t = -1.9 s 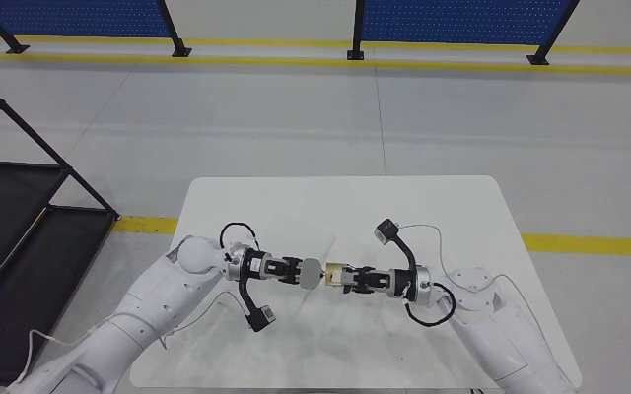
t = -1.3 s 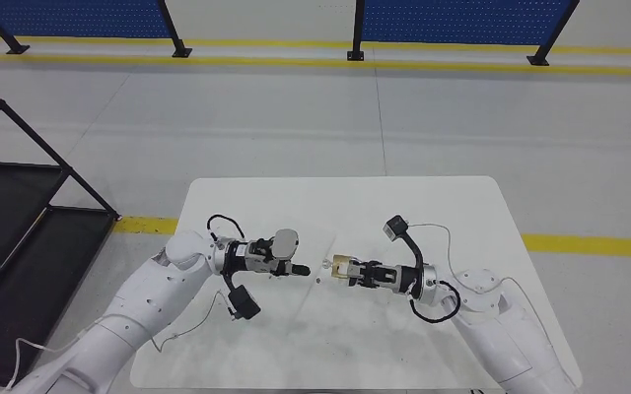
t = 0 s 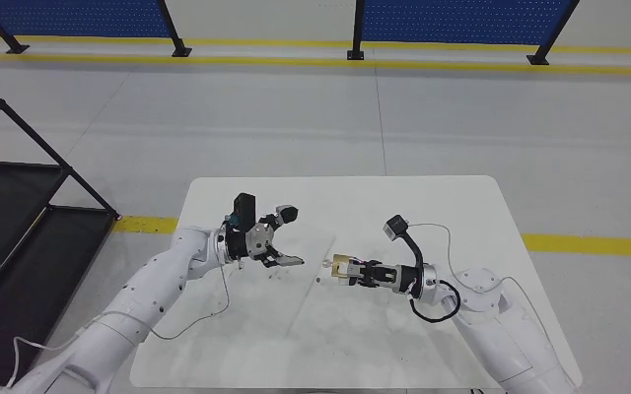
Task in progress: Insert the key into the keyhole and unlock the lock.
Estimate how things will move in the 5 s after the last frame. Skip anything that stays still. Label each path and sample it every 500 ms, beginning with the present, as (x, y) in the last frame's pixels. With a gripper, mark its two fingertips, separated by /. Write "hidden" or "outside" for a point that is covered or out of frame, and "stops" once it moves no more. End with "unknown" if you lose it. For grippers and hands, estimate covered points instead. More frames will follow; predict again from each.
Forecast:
robot's left gripper: (295, 207)/(302, 264) (304, 223)/(308, 261) (305, 249)/(300, 250) (313, 270)/(310, 271) (325, 265)/(321, 265) (328, 264)/(326, 264) stops

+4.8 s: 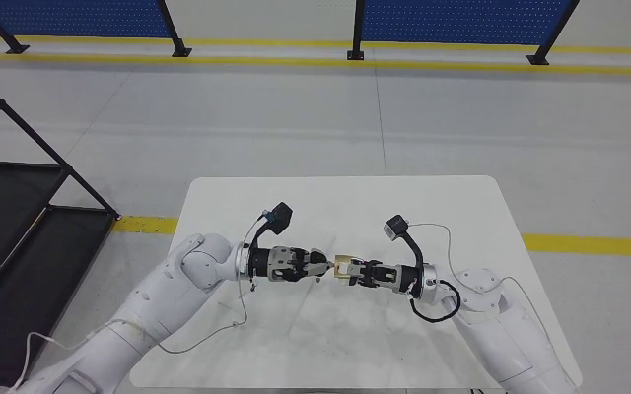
brass padlock: (349, 267) (350, 267) (351, 267) (351, 267) (351, 267) (351, 267) (351, 267) (351, 267) (357, 267) (369, 267) (375, 271)
small silver key: (331, 265) (332, 266) (333, 267) (333, 268) (333, 268) (333, 268) (333, 269) (333, 269) (342, 269) (357, 269) (365, 273)
robot's left gripper: (330, 266)/(330, 266) (331, 265)/(331, 265) (333, 267)/(334, 267) (333, 268)/(333, 269) (332, 268)/(333, 268) (332, 265)/(332, 265) (334, 270)/(334, 270) (271, 233)/(292, 280) (254, 226)/(278, 279) stops
robot's right gripper: (338, 269)/(338, 269) (338, 269)/(338, 269) (338, 269)/(338, 269) (338, 269)/(338, 269) (338, 269)/(338, 269) (338, 269)/(338, 269) (338, 269)/(338, 269) (338, 269)/(338, 269) (340, 262)/(340, 262) (359, 271)/(360, 271) (367, 273)/(368, 274)

